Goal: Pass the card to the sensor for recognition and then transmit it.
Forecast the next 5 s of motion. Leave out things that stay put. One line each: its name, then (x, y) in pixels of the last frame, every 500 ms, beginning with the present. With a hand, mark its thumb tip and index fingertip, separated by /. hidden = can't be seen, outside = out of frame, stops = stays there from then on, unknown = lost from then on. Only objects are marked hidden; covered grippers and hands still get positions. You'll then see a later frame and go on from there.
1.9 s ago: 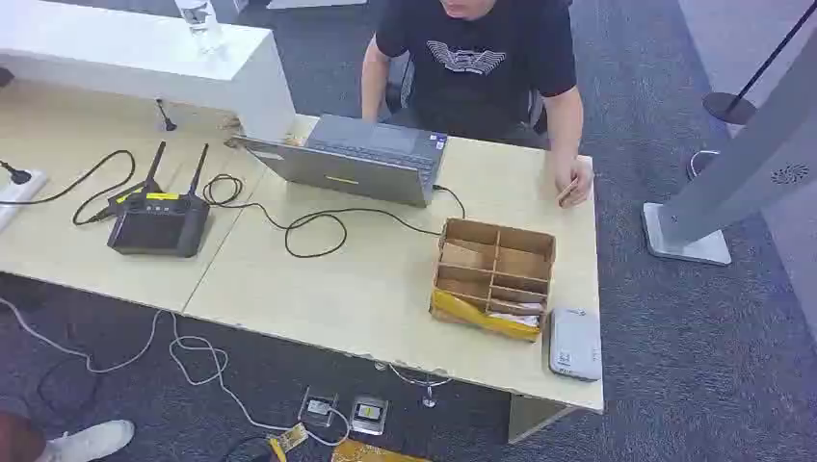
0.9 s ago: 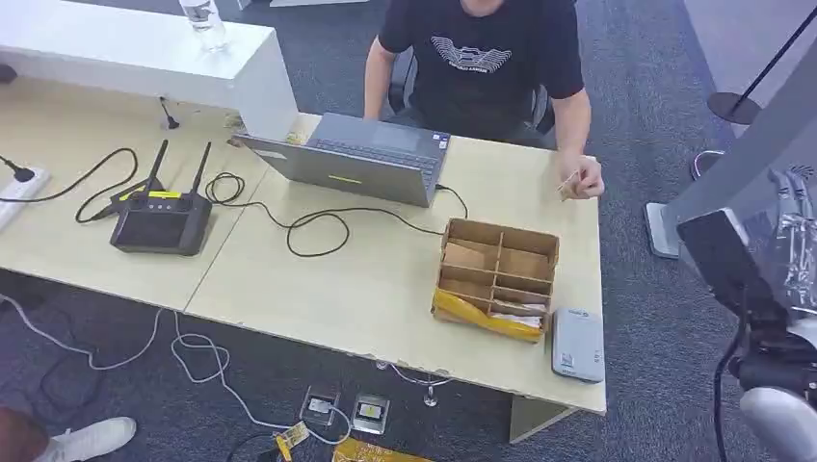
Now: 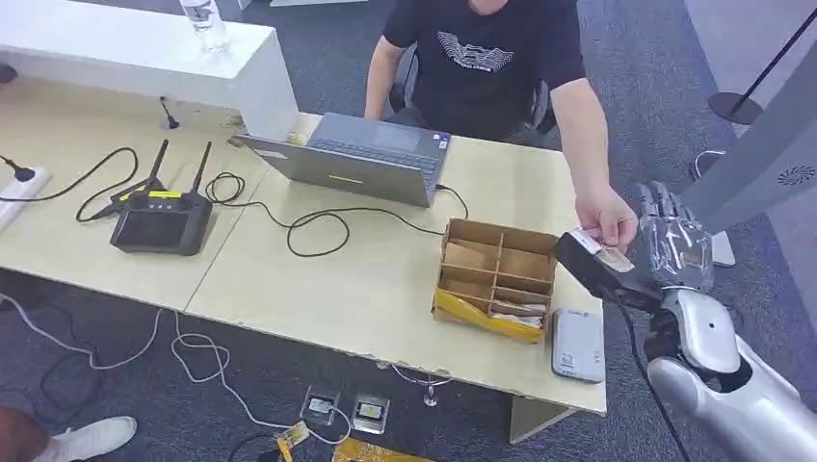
light printed card: (613, 258) (615, 240) (620, 244) (621, 280) (621, 317) (613, 330) (603, 336) (597, 347) (591, 348) (593, 350) (595, 343)
human hand: (610, 244)/(622, 246) (617, 237)/(632, 237) (581, 204)/(595, 214) (562, 206)/(570, 215) (543, 207)/(546, 215) (534, 208)/(536, 216) stops
five-fingered robot hand: (613, 260)/(641, 186) (614, 248)/(615, 234) (620, 250)/(622, 234) (623, 287)/(625, 270) (625, 324)/(629, 307) (613, 336)/(612, 320) (598, 342)/(594, 327) (594, 353)/(591, 339) (589, 354)/(586, 340) (591, 355)/(588, 341) (596, 349)/(592, 334)

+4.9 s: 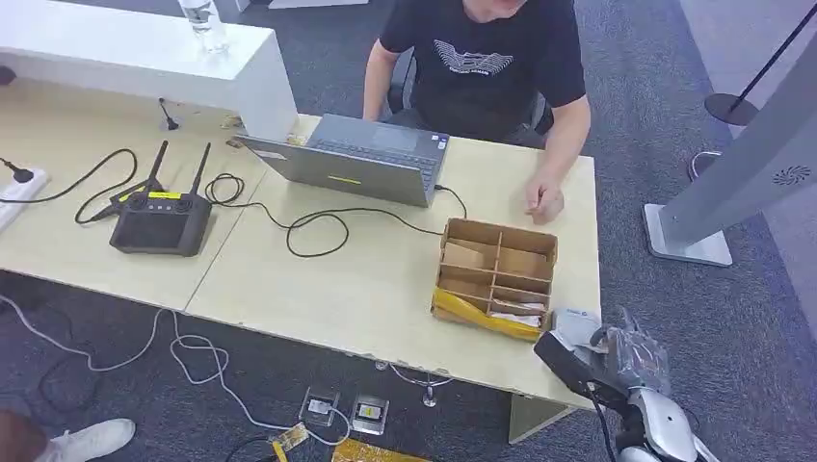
light printed card: (596, 350) (592, 315) (614, 246) (572, 216) (531, 222) (518, 212) (515, 203) (512, 194) (510, 188) stops
human hand: (531, 208)/(534, 216) (529, 208)/(532, 214) (530, 206)/(533, 212) (550, 174)/(534, 189) (523, 213)/(507, 211) (518, 207)/(500, 205) (515, 195)/(507, 202) (512, 182)/(513, 199) (505, 175)/(513, 196) (498, 176)/(504, 193) (498, 176)/(511, 188)
five-fingered robot hand: (596, 356)/(592, 342) (594, 320)/(591, 304) (612, 252)/(609, 238) (571, 222)/(566, 208) (537, 228)/(532, 213) (517, 231)/(513, 207) (523, 251)/(531, 204) (529, 270)/(549, 200) (544, 302)/(567, 228) (555, 337)/(588, 255) (536, 364)/(554, 286)

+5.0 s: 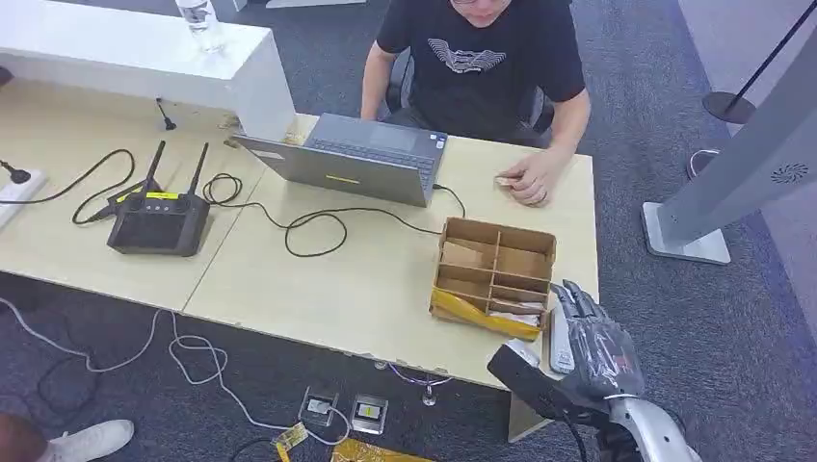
five-fingered robot hand: (536, 364)/(554, 286) (517, 349)/(537, 273) (498, 335)/(520, 260) (484, 328)/(508, 254) (483, 328)/(508, 257) (490, 327)/(513, 257) (499, 325)/(517, 257) (506, 314)/(516, 274) (506, 319)/(521, 263) (509, 321)/(526, 257) (512, 322)/(532, 256)

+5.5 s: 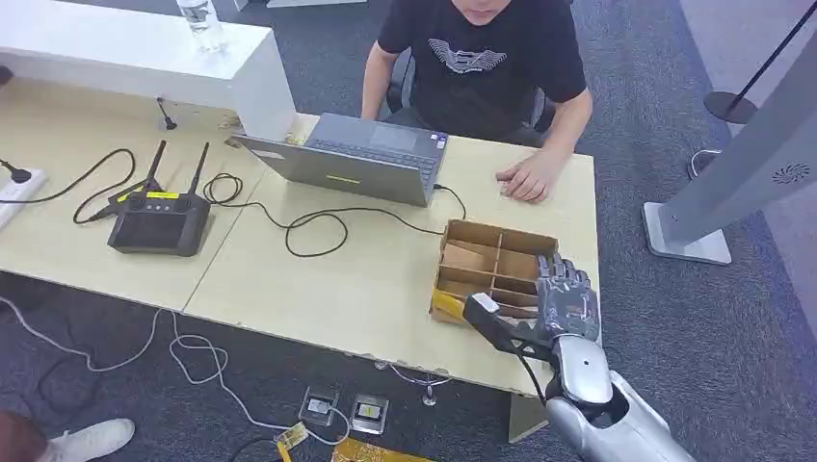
cardboard box with dividers: (494, 281) (494, 281) (490, 292) (485, 307) (484, 309) (484, 309) (484, 309) (486, 303) (490, 291) (494, 279) (496, 276)
gray-brown card: (514, 311) (514, 311) hidden hidden hidden (507, 339) (507, 339) (509, 333) (513, 320) (517, 307) (518, 305)
human hand: (497, 176)/(504, 193) (497, 176)/(504, 193) (497, 176)/(504, 193) (497, 176)/(504, 193) (497, 176)/(504, 193) (497, 176)/(504, 193) (482, 204)/(489, 220) (477, 227)/(487, 239) (492, 224)/(509, 231) (508, 220)/(531, 223) (510, 214)/(529, 218)
five-fingered robot hand: (517, 324)/(540, 258) (516, 325)/(539, 263) (515, 325)/(534, 274) (513, 322)/(528, 285) (511, 314)/(527, 277) (521, 289)/(544, 230) (533, 270)/(561, 193) (536, 281)/(564, 199) (536, 309)/(564, 223) (536, 337)/(563, 248) (526, 341)/(553, 254)

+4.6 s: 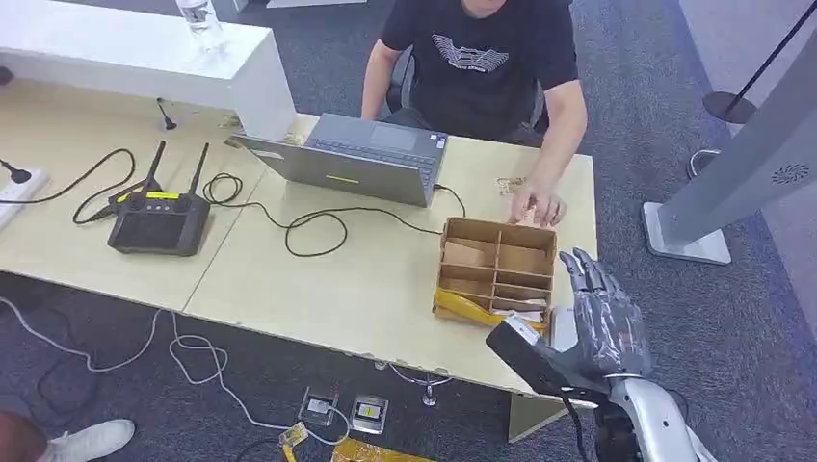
human hand: (512, 219)/(537, 221) (509, 213)/(526, 218) (507, 206)/(514, 214) (506, 203)/(509, 213) stops
five-fingered robot hand: (536, 345)/(563, 254) (522, 339)/(549, 255) (508, 334)/(535, 255) (502, 332)/(527, 258) (500, 331)/(522, 260) (499, 331)/(520, 260) (505, 328)/(524, 257) (511, 325)/(529, 255) (516, 319)/(530, 265) (520, 313)/(530, 278) (522, 310)/(528, 281)

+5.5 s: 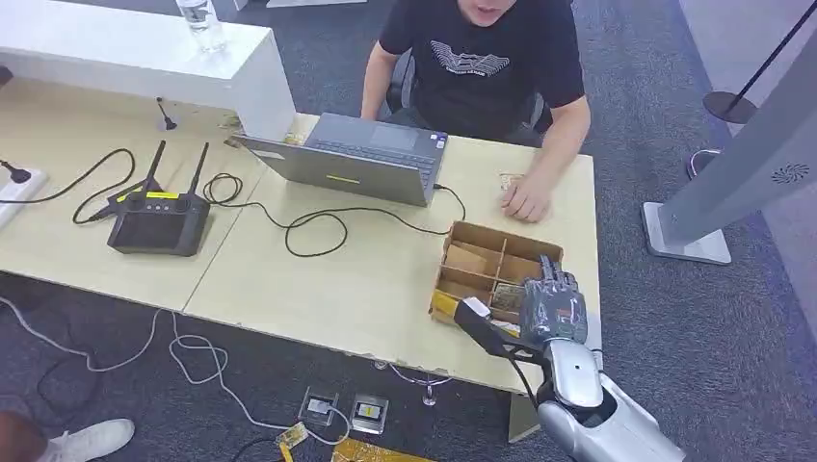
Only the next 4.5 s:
five-fingered robot hand: (523, 308)/(527, 285) (523, 306)/(527, 281) (523, 301)/(527, 274) (526, 292)/(532, 260) (517, 290)/(539, 223) (503, 306)/(525, 235) (497, 324)/(518, 250) (506, 318)/(534, 247) (505, 315)/(534, 249) (501, 322)/(531, 253)

